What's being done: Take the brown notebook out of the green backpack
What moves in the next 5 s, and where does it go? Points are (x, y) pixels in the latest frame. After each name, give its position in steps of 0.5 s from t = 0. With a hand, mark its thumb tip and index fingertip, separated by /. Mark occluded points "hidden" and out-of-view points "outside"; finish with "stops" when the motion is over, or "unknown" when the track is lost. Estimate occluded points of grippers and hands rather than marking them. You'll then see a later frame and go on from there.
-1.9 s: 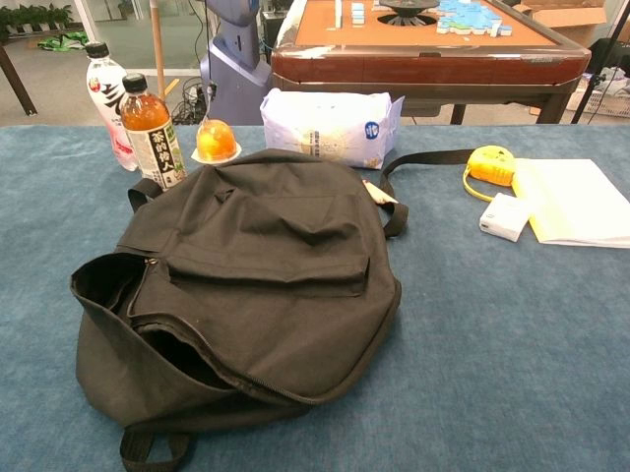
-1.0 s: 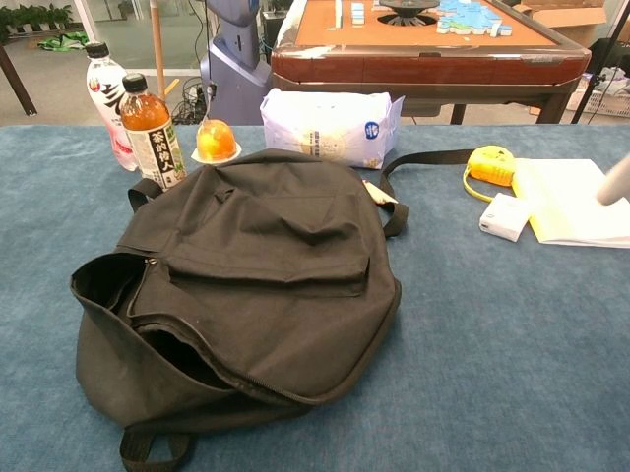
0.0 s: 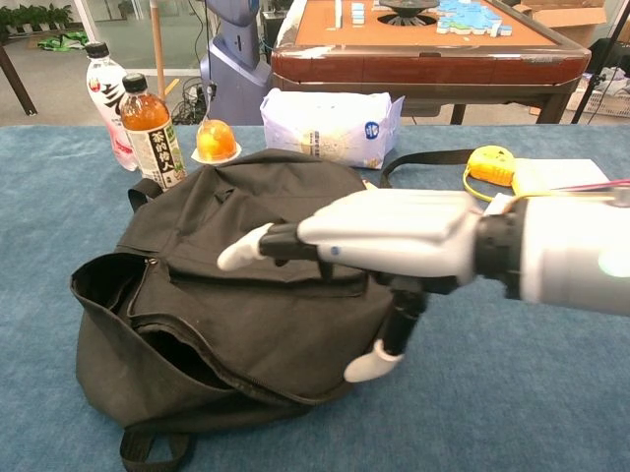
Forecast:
dark green backpack: (239, 290) (239, 291) (236, 292) (243, 285) (261, 282) (267, 285) (267, 289) (272, 291) (270, 289) (270, 287) (270, 284)
left robot hand: outside outside outside outside outside outside outside outside (38, 196)/(111, 162) (152, 257)/(189, 238) (205, 298)/(224, 279)
right robot hand: (346, 377)/(219, 265) (299, 388)/(170, 296) (257, 372)/(192, 338) (275, 305)/(264, 297) (308, 290)/(294, 284) (317, 260)/(298, 281) (330, 215)/(308, 237) (349, 152)/(328, 165) (327, 153)/(306, 165) (327, 138)/(307, 151) (330, 125)/(308, 138)

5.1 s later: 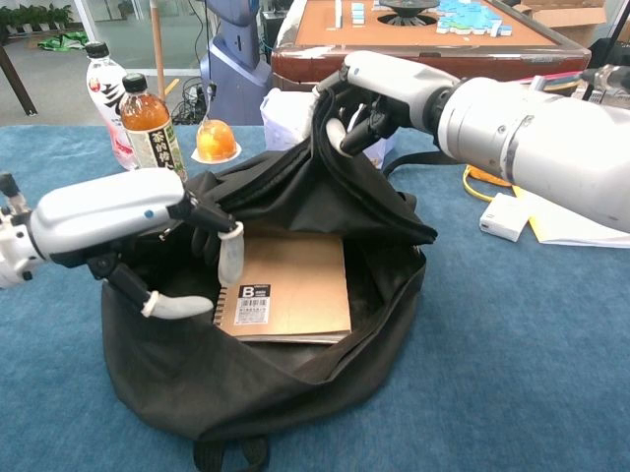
dark green backpack: (270, 283) (269, 281) (268, 280) (267, 280) (267, 280) (278, 281) (282, 280) (282, 278) (282, 275) (282, 276) (282, 280)
brown spiral notebook: (285, 275) (285, 275) (285, 274) (284, 273) (285, 271) (300, 268) (312, 264) (318, 259) (317, 261) (283, 261) (256, 222)
left robot hand: (211, 305)/(228, 284) (217, 320)/(264, 287) (218, 320)/(281, 280) (209, 320)/(281, 271) (205, 324)/(282, 265) (231, 324)/(303, 262) (250, 315)/(308, 264) (262, 295)/(305, 272) (270, 275)/(297, 274) (247, 249)/(275, 248) (205, 141)/(239, 131)
right robot hand: (331, 123)/(308, 136) (326, 121)/(304, 133) (326, 124)/(303, 135) (326, 129)/(303, 141) (326, 134)/(303, 145) (330, 135)/(304, 147) (333, 133)/(309, 147) (335, 130)/(308, 145) (340, 117)/(314, 132) (346, 121)/(321, 136) (344, 139)/(316, 153)

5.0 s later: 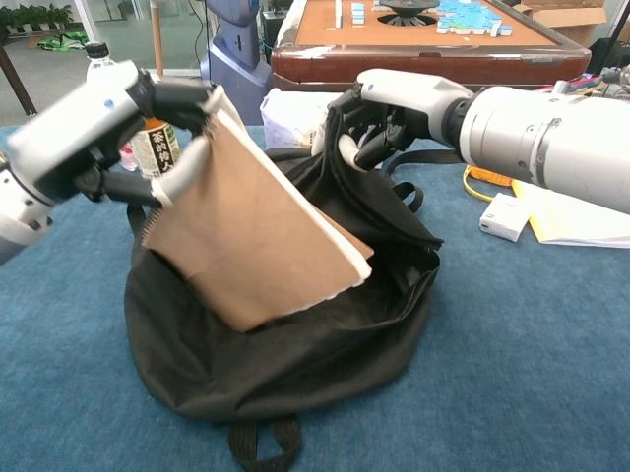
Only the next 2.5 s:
brown spiral notebook: (256, 222) (165, 165) (172, 176) (222, 232) (233, 273) (233, 279)
left robot hand: (205, 141)/(239, 131) (141, 0)/(182, 0) (176, 41)/(203, 30) (241, 129)/(254, 110) (220, 147)/(241, 84) (56, 96)/(56, 60)
right robot hand: (344, 139)/(316, 153) (343, 248)/(299, 194) (417, 175)/(351, 63) (468, 115)/(416, 14) (518, 113)/(467, 2) (576, 122)/(599, 20)

